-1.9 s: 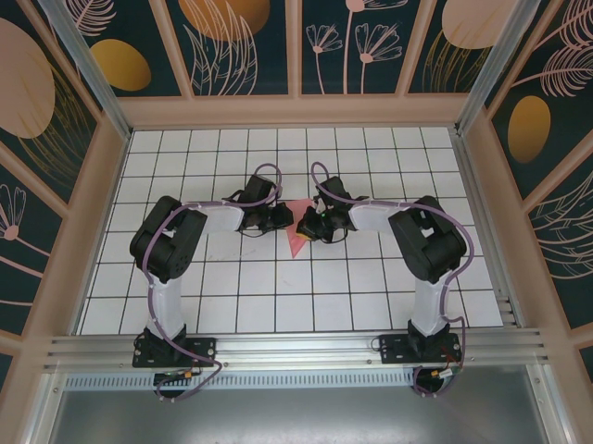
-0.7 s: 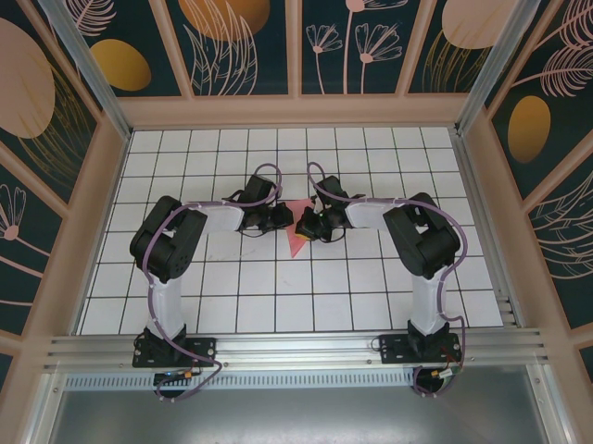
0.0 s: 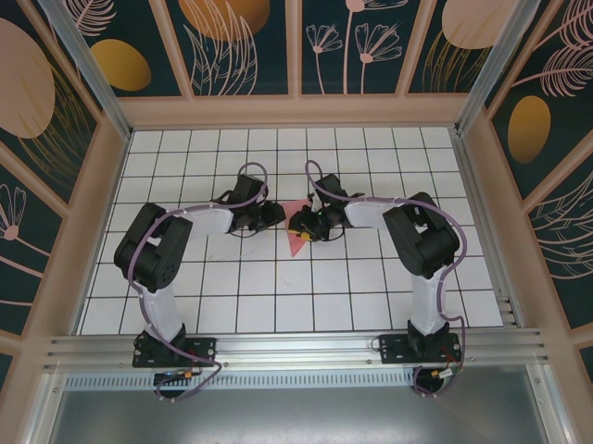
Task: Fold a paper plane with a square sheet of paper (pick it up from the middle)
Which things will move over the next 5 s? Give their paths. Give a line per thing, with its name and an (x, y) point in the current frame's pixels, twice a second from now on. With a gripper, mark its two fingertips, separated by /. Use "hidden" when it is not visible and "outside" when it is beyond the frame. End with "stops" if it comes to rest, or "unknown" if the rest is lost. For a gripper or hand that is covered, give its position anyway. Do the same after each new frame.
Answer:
robot's left gripper: (276, 220)/(283, 217) (278, 225)/(281, 223) (290, 229)/(291, 228) stops
robot's right gripper: (290, 231)/(299, 235) (295, 234)/(298, 235) (297, 234)/(297, 235) (297, 234)/(298, 235) (308, 233)/(310, 234) (307, 233)/(309, 234) (310, 226)/(311, 227) (314, 220)/(315, 221) (310, 219)/(311, 220) (294, 246)/(295, 247) (295, 250)/(296, 250)

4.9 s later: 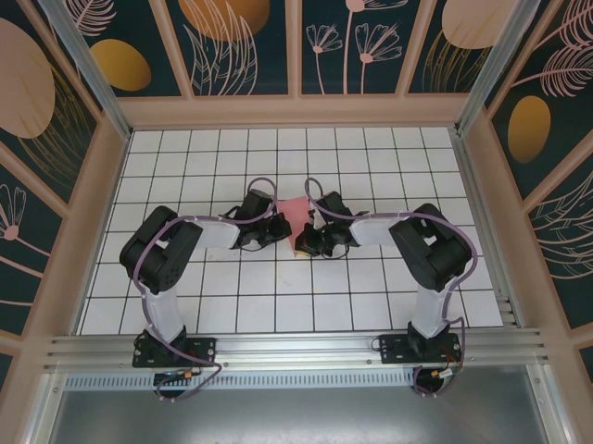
robot's left gripper: (288, 232)/(289, 232) (288, 232)/(289, 232) (288, 232)/(289, 232) (288, 232)/(289, 232) (288, 232)/(289, 232) (288, 232)/(289, 231) (277, 237)/(278, 237) (288, 250)/(289, 250) stops

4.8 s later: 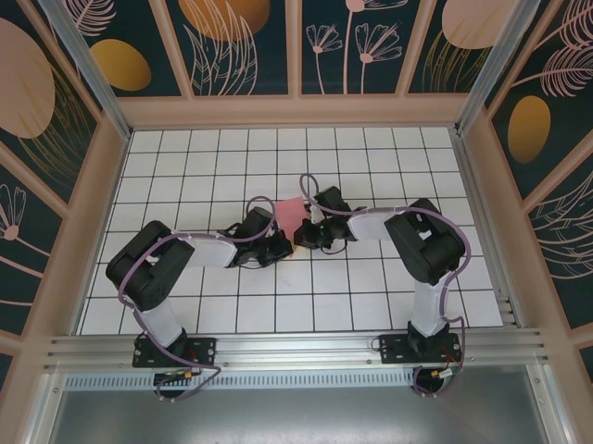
robot's left gripper: (290, 251)/(291, 251) (289, 249)/(289, 249) (289, 249)/(289, 249) (285, 250)/(286, 250) (279, 239)/(282, 238) (286, 227)/(286, 226) (282, 230)/(283, 229) stops
robot's right gripper: (294, 243)/(295, 243) (295, 234)/(296, 234) (304, 220)/(305, 220) (312, 213)/(314, 213) (310, 220)/(319, 226) (306, 224)/(315, 229) (304, 222)/(311, 226) stops

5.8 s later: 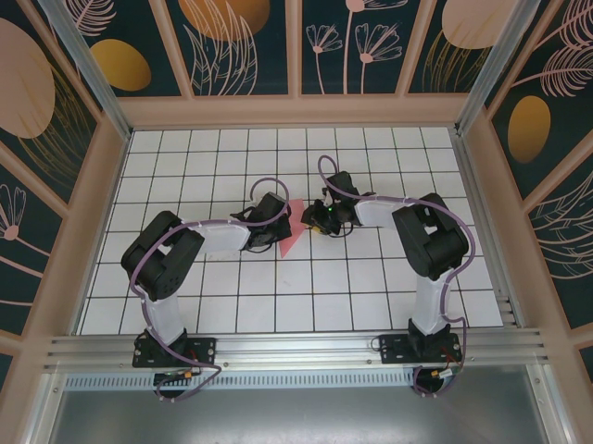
pink folded paper: (290, 223) (290, 223) (289, 223) (289, 223) (301, 221) (300, 223) (296, 228) (296, 228) (297, 228) (299, 232) (297, 236)
robot's left gripper: (282, 230)/(283, 230) (282, 230)/(283, 230) (282, 230)/(283, 230) (277, 233)/(280, 232) (270, 219)/(286, 218) (276, 225)/(290, 231) (284, 231)/(296, 238) (288, 232)/(293, 235) (287, 238)/(288, 239) stops
robot's right gripper: (303, 222)/(310, 226) (301, 223)/(307, 226) (297, 222)/(302, 225) (301, 222)/(301, 222) (309, 213)/(309, 213) (307, 226)/(307, 227) (303, 225)/(304, 226) (299, 226)/(301, 228) (308, 210)/(316, 223) (315, 227)/(323, 233) (305, 233)/(313, 237)

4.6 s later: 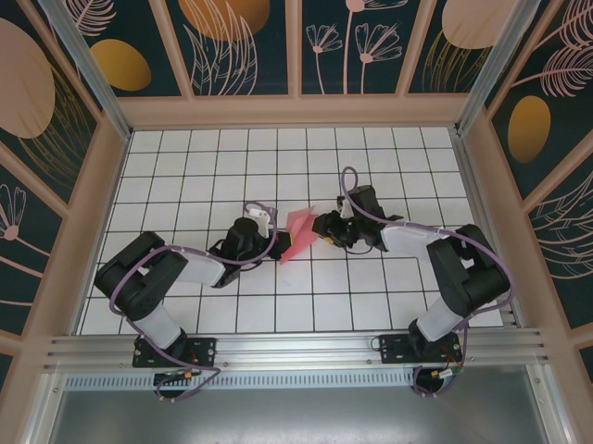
robot's left gripper: (291, 236)/(292, 236) (291, 240)/(291, 240) (290, 244)/(292, 244) (287, 248)/(293, 248) (289, 248)/(291, 248) (290, 246)/(292, 246) (284, 243)/(292, 242) (283, 241)/(287, 240) (288, 242)/(290, 242) stops
robot's right gripper: (312, 229)/(320, 235) (303, 233)/(311, 237) (298, 233)/(307, 238) (296, 231)/(306, 237) (295, 233)/(305, 238) stops

